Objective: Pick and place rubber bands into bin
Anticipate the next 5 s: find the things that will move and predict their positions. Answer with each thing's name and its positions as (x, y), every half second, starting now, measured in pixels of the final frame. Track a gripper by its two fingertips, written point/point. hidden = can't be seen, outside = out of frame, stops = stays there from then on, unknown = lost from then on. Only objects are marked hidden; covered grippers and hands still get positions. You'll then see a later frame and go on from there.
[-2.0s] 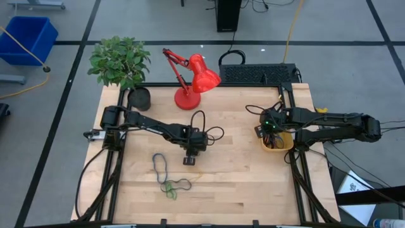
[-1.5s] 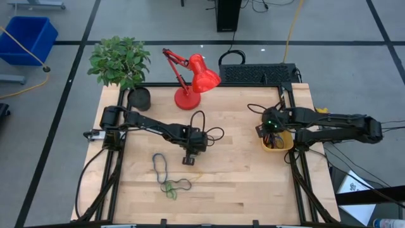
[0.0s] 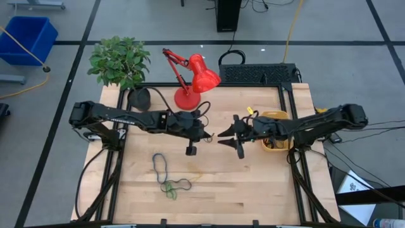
thin brown rubber band: (208, 138) (209, 140) (211, 139) (214, 135) (213, 132) (212, 132) (213, 134) (213, 135) (218, 130) hidden hidden
robot's left gripper: (210, 136)/(210, 136) (211, 137)/(211, 137) (211, 135)/(211, 135) (213, 134)/(213, 135) (212, 132)/(212, 132) (211, 130)/(211, 131) (211, 130)/(211, 130) (211, 130)/(211, 131) (207, 127)/(208, 134) (198, 128)/(199, 136) (201, 124)/(203, 133)
robot's right gripper: (218, 141)/(218, 136) (212, 142)/(212, 137) (213, 143)/(213, 140) (212, 142)/(212, 139) (211, 141)/(211, 137) (211, 137)/(211, 134) (211, 136)/(211, 133) (211, 133)/(211, 133) (212, 132)/(212, 132) (242, 112)/(242, 112) (269, 111)/(269, 111)

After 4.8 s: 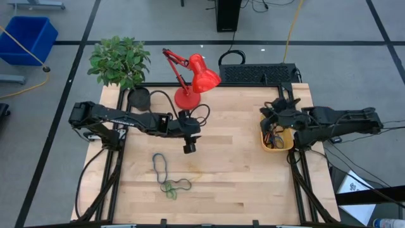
yellow rubber band: (195, 172) (195, 172) (195, 172) (195, 172) (195, 172) (195, 172) (195, 172) (195, 172) (195, 173) (202, 165) (209, 153)
robot's left gripper: (200, 127)/(201, 135) (201, 123)/(203, 131) (201, 123)/(204, 131) (202, 123)/(204, 132) (201, 148)/(198, 157) (201, 160)/(198, 169) (201, 166)/(198, 174) (198, 169)/(196, 175) (198, 171)/(198, 171) (202, 166)/(202, 166) (209, 145)/(209, 145)
robot's right gripper: (260, 110)/(260, 110) (275, 122)/(275, 122) (271, 136)/(271, 136) (268, 137)/(274, 135) (253, 130)/(259, 126) (241, 122)/(244, 115) (241, 123)/(244, 116) (241, 123)/(244, 116) (242, 124)/(245, 117) (242, 124)/(245, 117) (239, 129)/(240, 122)

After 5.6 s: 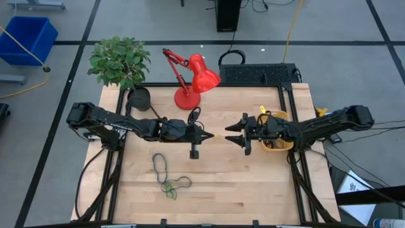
yellow rubber band: (217, 137) (217, 137) (216, 136) (219, 133) (222, 129) hidden hidden hidden hidden hidden (268, 140)
robot's left gripper: (214, 135)/(214, 135) (214, 134)/(214, 134) (214, 133)/(214, 133) (213, 131)/(213, 134) (202, 127)/(204, 136) (202, 120)/(204, 129) (202, 120)/(204, 129) (202, 120)/(204, 129) (202, 122)/(204, 131) (201, 125)/(202, 134) (196, 131)/(197, 140)
robot's right gripper: (225, 137)/(225, 129) (218, 140)/(218, 133) (214, 139)/(213, 135) (214, 136)/(214, 136) (230, 119)/(230, 119) (265, 118)/(265, 118) (270, 135)/(270, 135) (267, 136)/(268, 136) (267, 136)/(272, 134) (268, 130)/(274, 129) (259, 122)/(263, 120)

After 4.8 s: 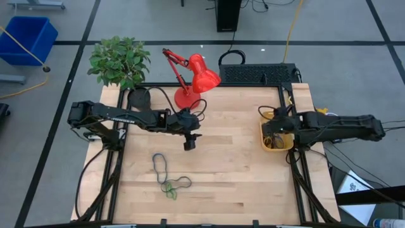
blue rubber band: (160, 168) (160, 168) (160, 168) (160, 168) (161, 168) (163, 168) (170, 165) (197, 150) (202, 147) (208, 143) (210, 142)
robot's left gripper: (200, 126)/(202, 134) (173, 139)/(172, 148) (162, 147)/(162, 156) (159, 149)/(159, 158) (160, 153)/(160, 157) (164, 156)/(164, 156) (173, 156)/(173, 156) (202, 138)/(202, 138) (212, 131)/(212, 131) stops
robot's right gripper: (265, 125)/(270, 124) (250, 115)/(254, 112) (250, 115)/(253, 112) (248, 116)/(252, 112) (248, 116)/(252, 112) (248, 116)/(252, 113) (245, 118)/(247, 114) (238, 132)/(238, 127) (223, 142)/(222, 136) (214, 147)/(213, 141) (212, 147)/(211, 144)

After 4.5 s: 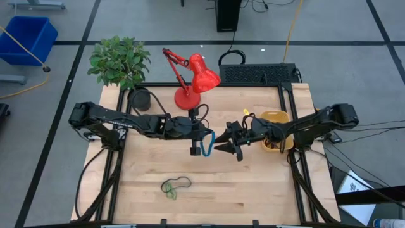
blue rubber band: (208, 143) (210, 142) (212, 141) (214, 139) (233, 138) (265, 129) (281, 134) (280, 139) stops
robot's left gripper: (213, 130)/(213, 131) (213, 128)/(213, 129) (213, 127)/(213, 129) (212, 126)/(213, 130) (198, 129)/(200, 137) (197, 129)/(199, 137) (197, 129)/(199, 137) (197, 129)/(198, 137) (193, 133)/(194, 141) (188, 156)/(187, 164) (183, 171)/(182, 179)
robot's right gripper: (214, 147)/(213, 141) (212, 147)/(211, 144) (212, 145)/(212, 145) (212, 145)/(212, 145) (229, 134)/(229, 134) (262, 121)/(262, 121) (277, 126)/(277, 126) (277, 134)/(278, 134) (275, 135)/(280, 133) (273, 135)/(279, 133) (271, 135)/(277, 132)

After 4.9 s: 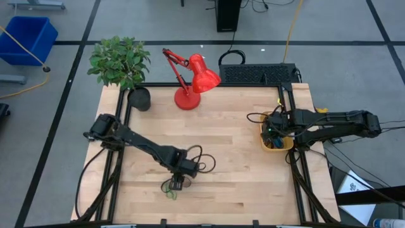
black rubber band: (176, 184) (176, 183) (175, 181) (179, 177) (189, 168) (209, 148) (218, 142) (218, 142) (217, 142) (216, 141) (230, 137)
robot's left gripper: (183, 170)/(182, 177) (182, 172)/(182, 178) (182, 175)/(182, 175) (183, 175)/(183, 175) (189, 164)/(189, 164) (210, 144)/(210, 144) (216, 132)/(216, 133) (216, 132)/(216, 132) (216, 129)/(216, 130) (215, 128)/(216, 130) (204, 132)/(204, 134)
robot's right gripper: (271, 135)/(277, 132) (271, 135)/(277, 132) (271, 135)/(277, 132) (271, 135)/(277, 132) (254, 133)/(258, 130) (233, 129)/(233, 123) (224, 144)/(223, 137) (215, 147)/(214, 140) (215, 143)/(215, 143) (215, 143)/(215, 143) (221, 140)/(221, 140)

